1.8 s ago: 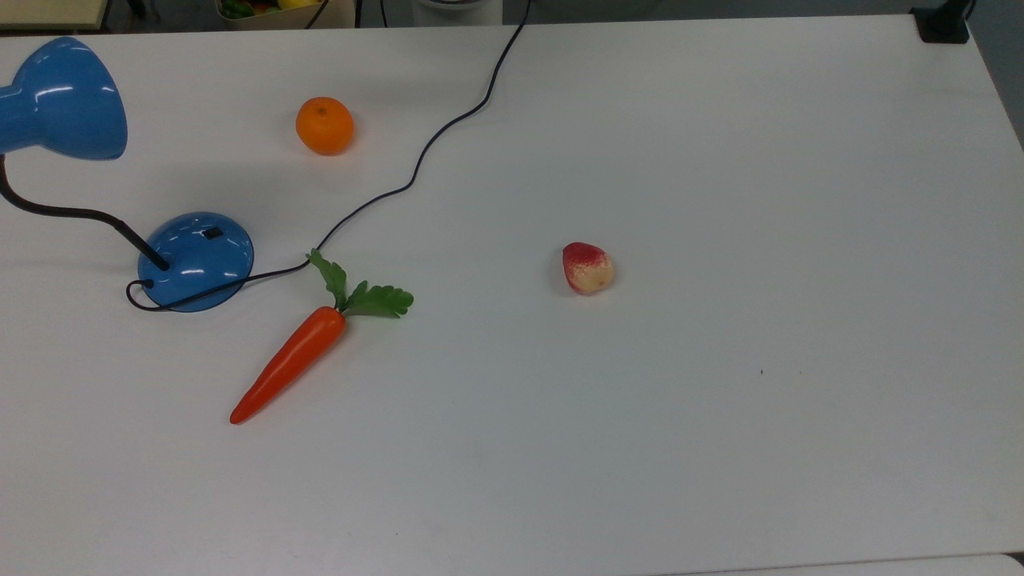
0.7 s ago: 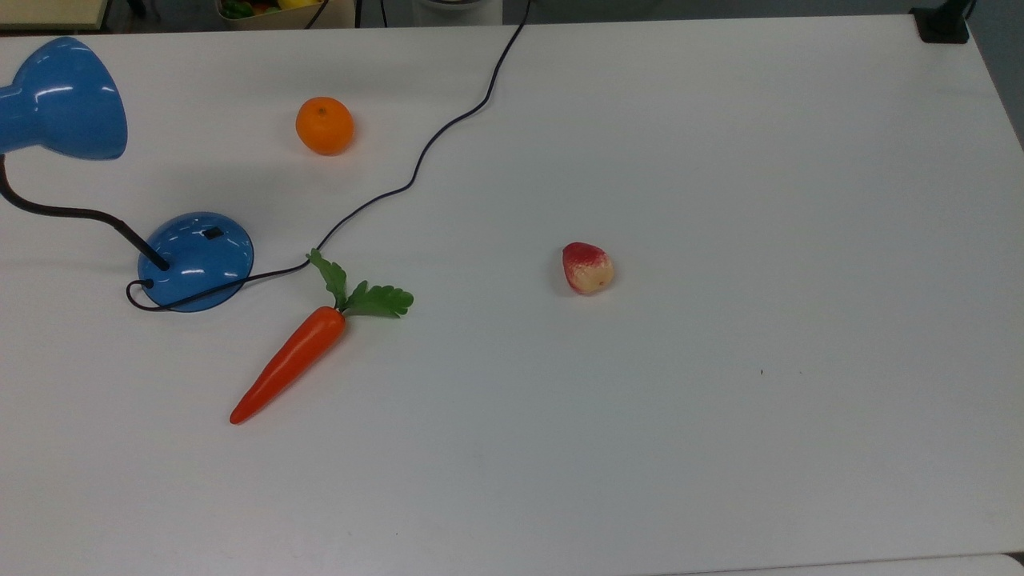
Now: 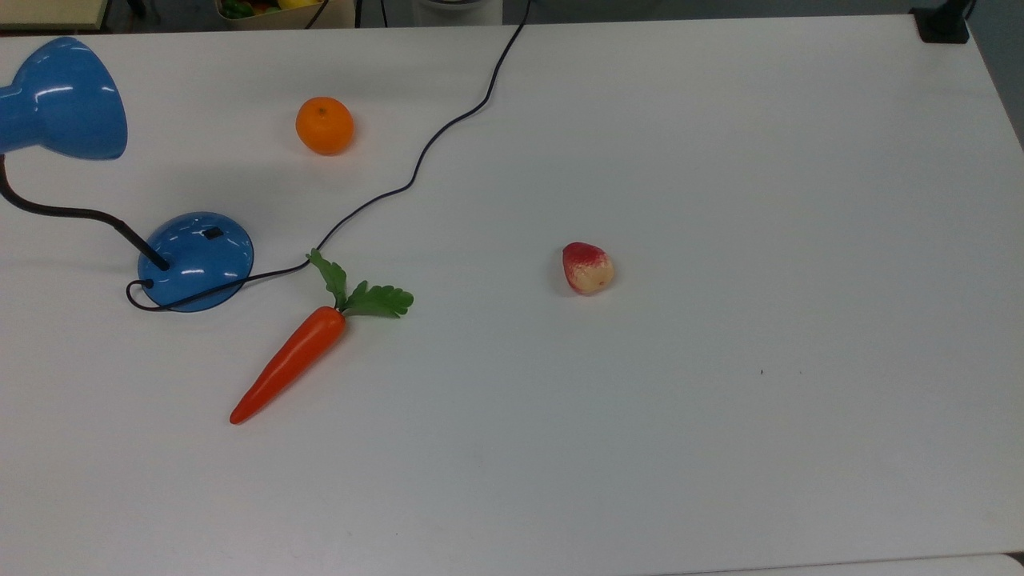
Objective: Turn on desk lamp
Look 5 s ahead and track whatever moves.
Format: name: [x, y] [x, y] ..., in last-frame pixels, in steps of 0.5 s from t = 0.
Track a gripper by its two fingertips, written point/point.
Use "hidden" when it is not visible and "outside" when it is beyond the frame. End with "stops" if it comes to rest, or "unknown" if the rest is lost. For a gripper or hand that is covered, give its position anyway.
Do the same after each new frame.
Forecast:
gripper: outside [200, 4]/[226, 8] [214, 48]/[214, 48] [241, 93]/[242, 93] [246, 127]/[246, 127] [243, 154]/[244, 154] [227, 168]/[228, 168] [218, 200]/[219, 200] [219, 206]/[219, 206] [214, 227]/[214, 228] [212, 234]/[213, 234]

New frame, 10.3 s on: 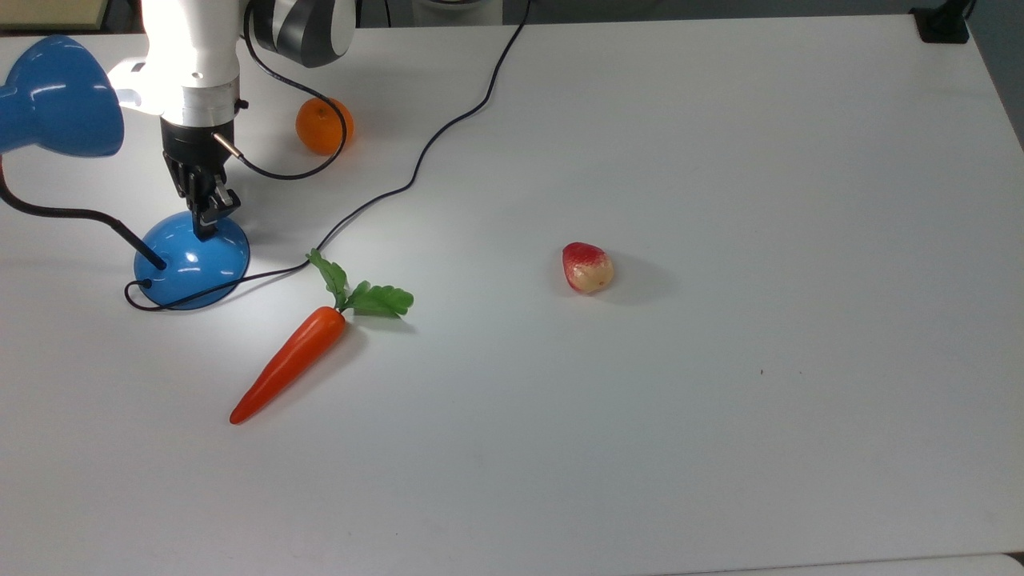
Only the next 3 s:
gripper: [205, 234]/[206, 235] [203, 237]/[203, 237] [204, 236]/[204, 236] [216, 206]/[217, 206] [256, 147]/[256, 147] [308, 68]/[310, 68] [264, 11]/[312, 17]

